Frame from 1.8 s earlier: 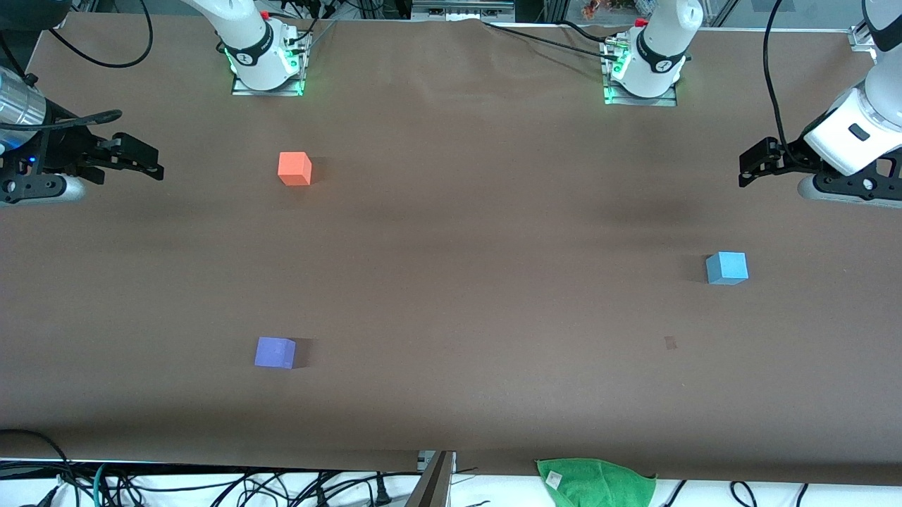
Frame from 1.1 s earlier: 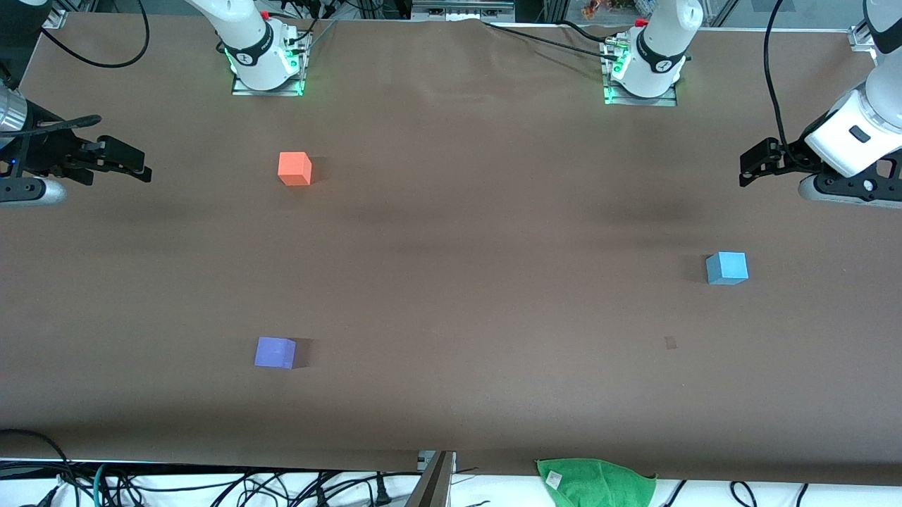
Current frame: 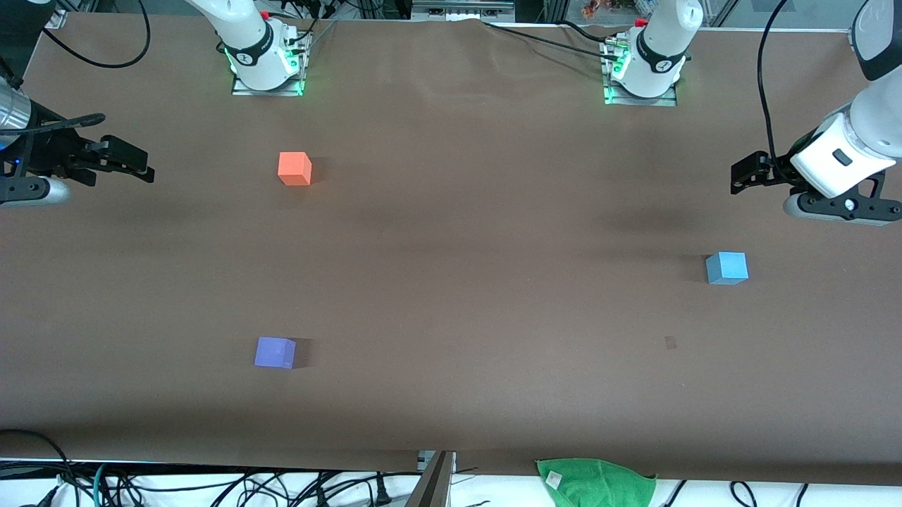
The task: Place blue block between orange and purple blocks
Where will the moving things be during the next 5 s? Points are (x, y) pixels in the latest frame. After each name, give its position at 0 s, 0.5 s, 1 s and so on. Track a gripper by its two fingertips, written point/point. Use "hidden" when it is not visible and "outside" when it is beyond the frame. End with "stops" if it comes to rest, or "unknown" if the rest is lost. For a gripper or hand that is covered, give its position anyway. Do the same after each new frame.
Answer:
light blue block: (727, 268) (727, 268) (727, 268) (727, 268) (727, 268) (727, 268) (727, 268) (730, 278) (656, 260) (615, 249) hidden
robot's left gripper: (734, 188)/(789, 194) (732, 180)/(785, 186) (749, 232)/(800, 234) (738, 278)/(784, 279) (720, 270)/(760, 272) (712, 266)/(751, 269) (713, 269)/(739, 272) (718, 276)/(742, 280) (668, 258)/(694, 264) (551, 233)/(577, 237) (490, 243)/(513, 246)

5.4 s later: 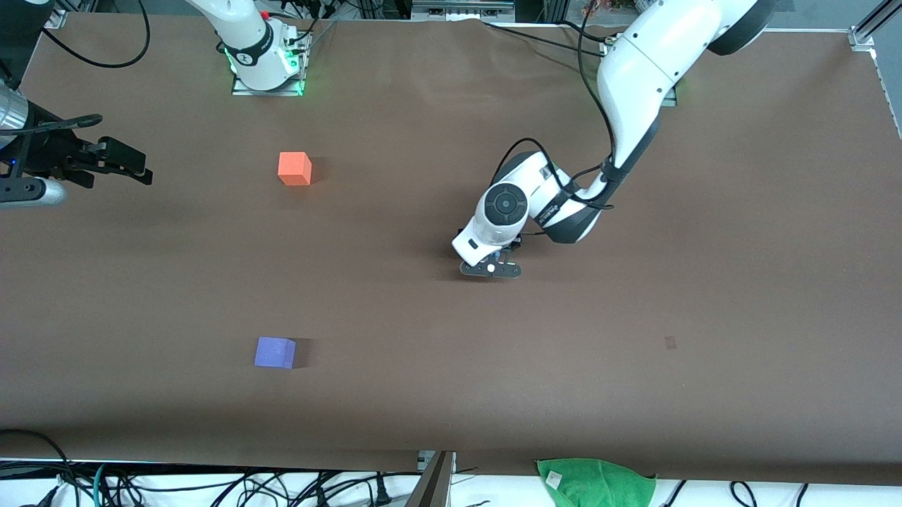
light blue block: hidden hidden hidden (486, 248) (486, 248) (486, 248) (486, 248) (486, 248) (486, 249) (469, 256) (410, 277)
robot's left gripper: (473, 243)/(496, 245) (471, 248)/(501, 250) (471, 215)/(511, 218) (542, 167)/(593, 164) (698, 201)/(756, 196) (743, 219)/(800, 219) (747, 192)/(804, 194) stops
robot's right gripper: (94, 182)/(148, 179) (94, 182)/(148, 179) (94, 182)/(148, 179) (102, 188)/(154, 185) (155, 221)/(201, 218) (231, 228)/(277, 227) (402, 235)/(442, 242) (472, 236)/(509, 243) (473, 241)/(510, 244) (476, 249)/(498, 250) (428, 275)/(451, 277)

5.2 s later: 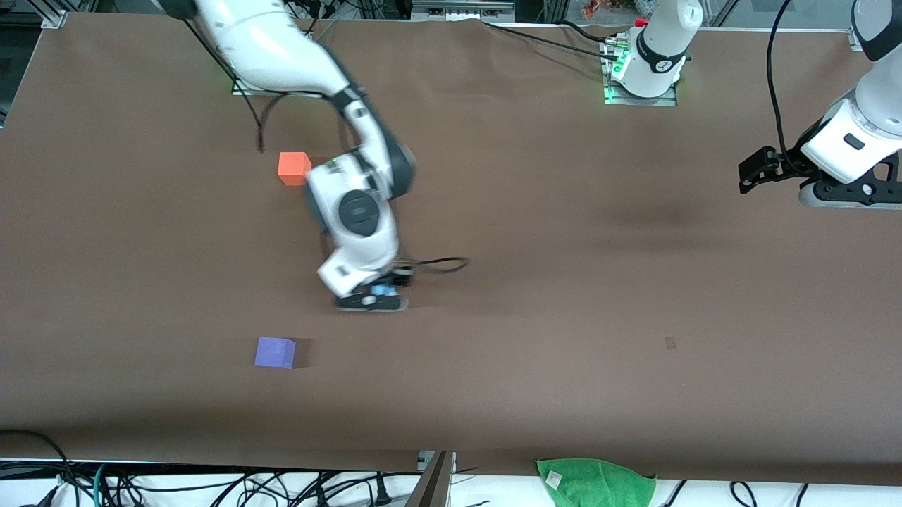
light blue block: (382, 286) (299, 261) (286, 256) stops
robot's right gripper: (368, 286)/(391, 288) (284, 256)/(307, 257) (274, 253)/(296, 254) (269, 256)/(291, 257) (272, 257)/(294, 258) (273, 257)/(295, 258) (270, 257)/(300, 258) (262, 260)/(301, 261) (220, 245)/(269, 246) (161, 184)/(211, 184) (149, 165)/(202, 164)

